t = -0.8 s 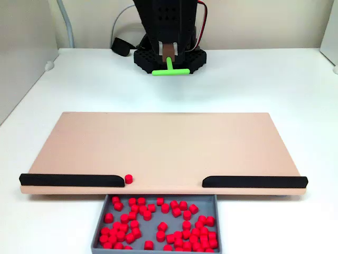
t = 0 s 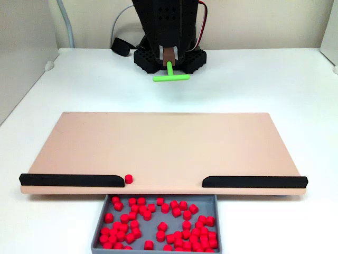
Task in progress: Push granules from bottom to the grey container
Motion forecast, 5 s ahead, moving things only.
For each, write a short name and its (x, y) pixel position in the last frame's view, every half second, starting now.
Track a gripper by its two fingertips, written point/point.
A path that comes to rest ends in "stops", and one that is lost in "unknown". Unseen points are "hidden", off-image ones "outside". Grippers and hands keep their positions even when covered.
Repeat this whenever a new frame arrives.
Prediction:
green T-shaped pusher with brown handle: (170, 67) (170, 67) (170, 67) (169, 68) (167, 76) (164, 89) (158, 103) (152, 120) (147, 138) (147, 144) (149, 148)
black gripper: (159, 57)/(179, 57) (159, 57)/(179, 57) (159, 57)/(179, 57) (158, 59)/(178, 59) (156, 67)/(176, 67) (153, 79)/(174, 79) (147, 91)/(169, 91) (142, 107)/(164, 107) (137, 124)/(160, 124) (137, 131)/(160, 131) (138, 134)/(162, 134)

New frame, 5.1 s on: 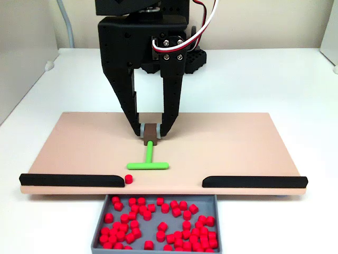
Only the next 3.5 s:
green T-shaped pusher with brown handle: (149, 148) (149, 153) (151, 159) (153, 165) (155, 161) (161, 117) (165, 81) (166, 55)
red cylindrical granule: (128, 179) (128, 179) (125, 190) (121, 204) (117, 215) stops
black gripper: (139, 135)/(162, 135) (138, 140)/(162, 140) (140, 145)/(164, 145) (142, 150)/(166, 150) (145, 145)/(170, 146) (149, 104)/(175, 104) (153, 70)/(178, 70) (156, 47)/(177, 47)

